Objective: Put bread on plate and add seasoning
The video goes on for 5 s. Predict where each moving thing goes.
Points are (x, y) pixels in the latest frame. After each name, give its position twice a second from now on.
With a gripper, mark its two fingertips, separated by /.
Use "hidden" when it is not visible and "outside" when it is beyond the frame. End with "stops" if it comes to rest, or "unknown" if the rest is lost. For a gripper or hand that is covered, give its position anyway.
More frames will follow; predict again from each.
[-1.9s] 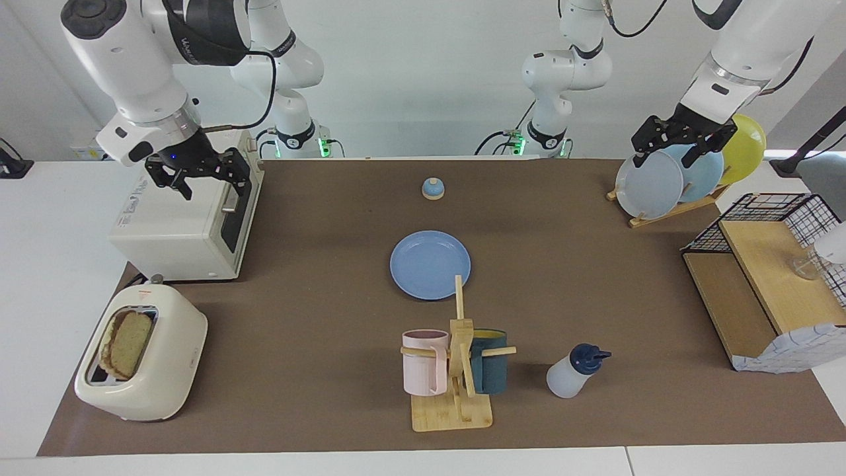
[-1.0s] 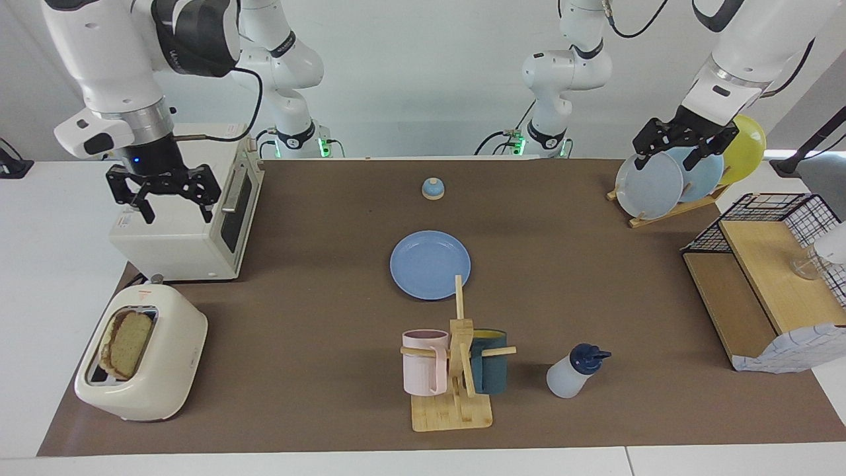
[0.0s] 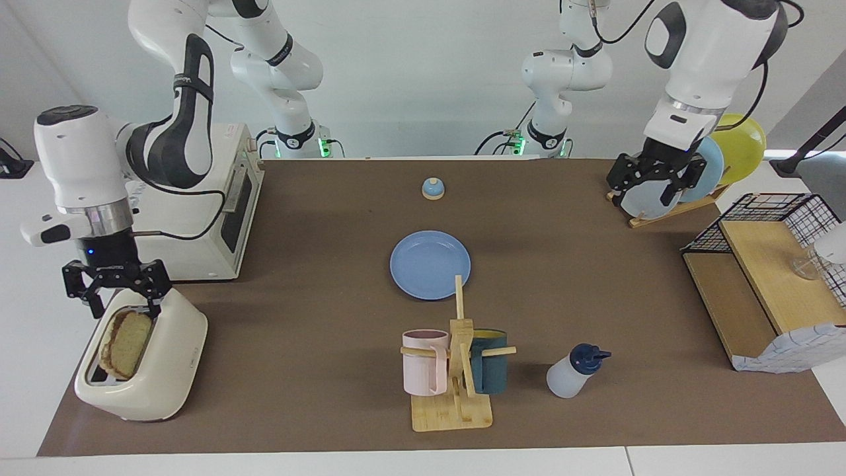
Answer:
slice of bread: (127, 345) (127, 345) (134, 324) (211, 269) (341, 224) (420, 226) (440, 238) (439, 250) (436, 254) (427, 256) (422, 255)
robot's left gripper: (617, 205)/(662, 203) (559, 236)/(601, 238) (523, 266)/(561, 269) (527, 301)/(565, 302) (538, 335)/(577, 332) (545, 363)/(585, 358) (564, 374)/(605, 366) (554, 372)/(595, 366) (552, 376)/(592, 370) (568, 382)/(590, 378) (575, 379)/(593, 375)
robot's right gripper: (101, 318)/(154, 317) (119, 330)/(135, 330) (119, 309)/(125, 309) (200, 245)/(205, 243) (334, 204)/(338, 203) (418, 214)/(421, 213) (437, 224)/(440, 223) (436, 237)/(439, 236) (434, 241)/(437, 240) (418, 244)/(421, 244) (406, 245)/(411, 244)

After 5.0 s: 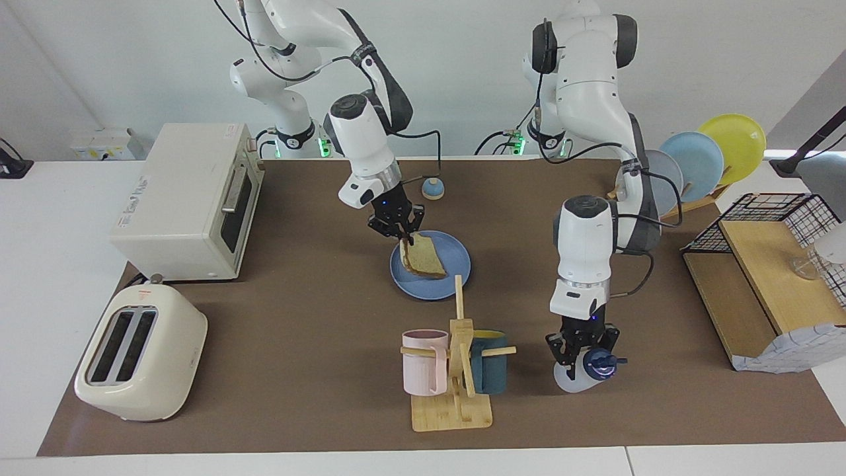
seasoning bottle with blue lid: (583, 370) (592, 301) (565, 231) (522, 189) (499, 168) stops
small dark nozzle cap with strap: (617, 361) (596, 304) (544, 225) (493, 173) (469, 147) (464, 144) stops
robot's left gripper: (575, 377)/(592, 373) (588, 318)/(609, 322) (566, 224)/(582, 235) (518, 190)/(526, 202) (498, 167)/(505, 180) (492, 166)/(498, 178) stops
robot's right gripper: (406, 245)/(412, 244) (389, 245)/(424, 238) (394, 218)/(432, 210) (401, 182)/(437, 166) (435, 153)/(459, 142) (458, 149)/(479, 139) (464, 147)/(469, 145) (466, 146)/(468, 145) (466, 146)/(467, 146) (461, 149)/(482, 141) (462, 151)/(477, 144)

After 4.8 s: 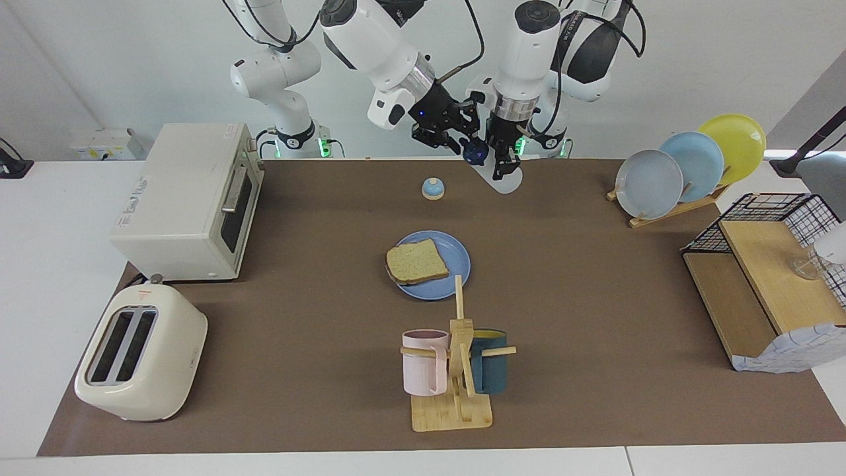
small dark nozzle cap with strap: (464, 143) (464, 143) (463, 144) (465, 145) (462, 146) (456, 147) (460, 145) (463, 144) (461, 144) (453, 149) (441, 167)
robot's right gripper: (461, 151)/(479, 144) (465, 149)/(470, 147) (464, 150)/(468, 148) (467, 151)/(469, 150) (467, 152)/(469, 151) (462, 155)/(462, 155) (456, 155)/(471, 148) (452, 150)/(467, 143) (457, 146)/(465, 142) (457, 144)/(461, 142) (441, 149)/(443, 148)

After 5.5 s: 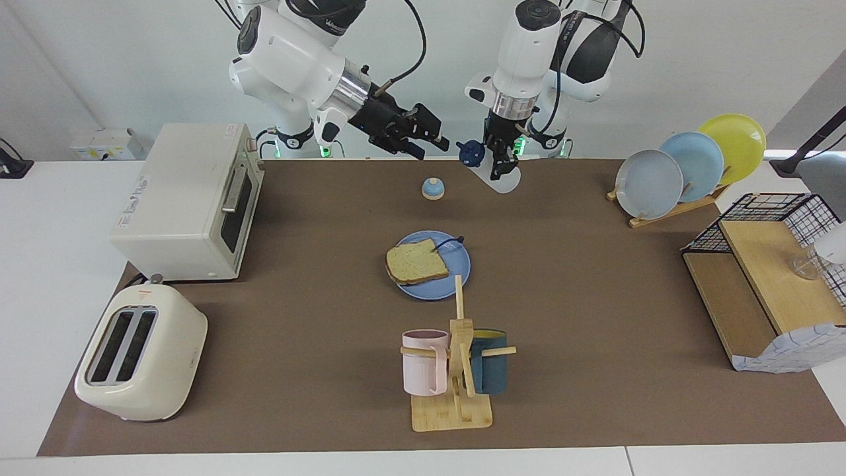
seasoning bottle with blue lid: (492, 167) (492, 167) (497, 169) (505, 175) (519, 185) (526, 191) (527, 195) (531, 196) (530, 196) (526, 196) (489, 210)
small dark nozzle cap with strap: (449, 242) (471, 233) stops
robot's left gripper: (489, 167)/(495, 179) (490, 167)/(495, 179) (491, 167)/(496, 180) (504, 174)/(512, 186) (517, 185)/(525, 197) (526, 192)/(534, 203) (526, 195)/(534, 206) (526, 198)/(540, 207) (523, 198)/(539, 206) (526, 195)/(541, 203) (492, 210)/(500, 219)
robot's right gripper: (425, 156)/(447, 148) (372, 185)/(410, 172) (265, 193)/(308, 190) (214, 181)/(261, 183) (219, 188)/(265, 190) (209, 187)/(255, 190) (207, 180)/(254, 182) stops

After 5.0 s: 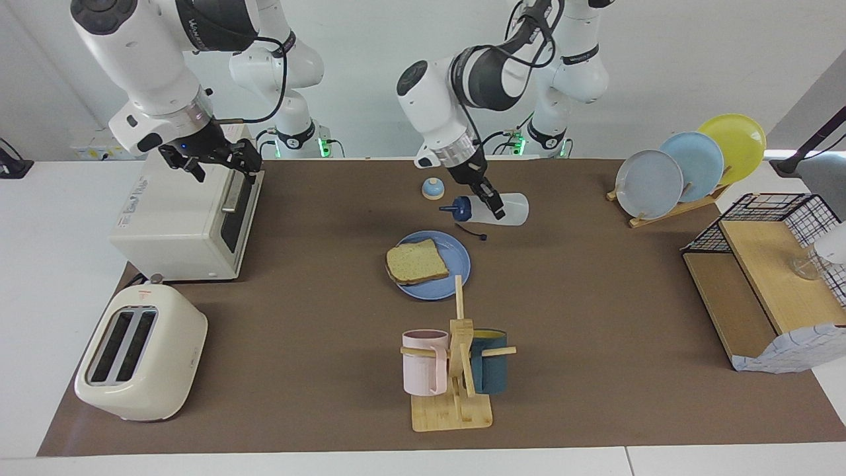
seasoning bottle with blue lid: (489, 209) (485, 226) (490, 239) (470, 233) (488, 243) (486, 245) (481, 242) (500, 244) (530, 246) (560, 255) (566, 297)
robot's left gripper: (494, 209)/(503, 217) (493, 227)/(495, 235) (501, 240)/(499, 247) (483, 236)/(479, 242) (494, 240)/(491, 248) (507, 251)/(505, 259) (477, 234)/(473, 241) (511, 253)/(513, 260) (537, 241)/(550, 247) (551, 257)/(571, 261) (558, 301)/(578, 303)

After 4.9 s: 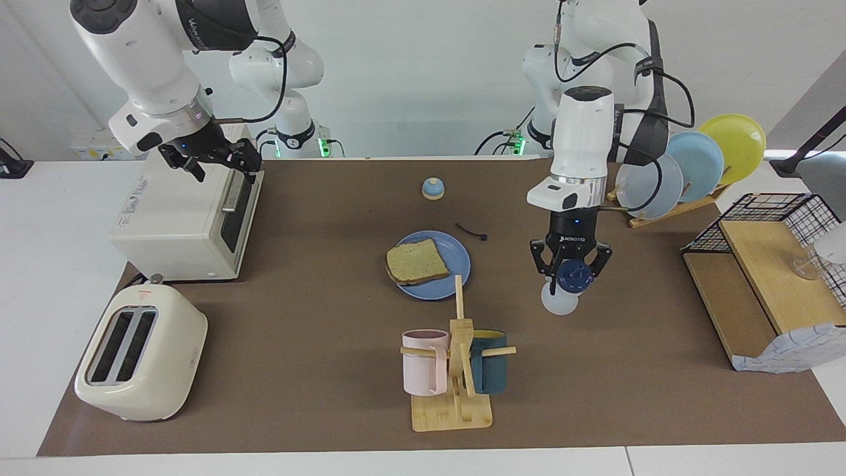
seasoning bottle with blue lid: (566, 288) (566, 327) (576, 350) (578, 361) stops
robot's left gripper: (555, 293)/(577, 294) (559, 334)/(578, 336) (572, 360)/(592, 361) (570, 367)/(589, 369) (569, 367)/(592, 369) (567, 365)/(601, 368) (564, 355)/(606, 359) (558, 294)/(600, 298) (536, 200)/(580, 202) (614, 138)/(665, 140) (655, 128)/(707, 130)

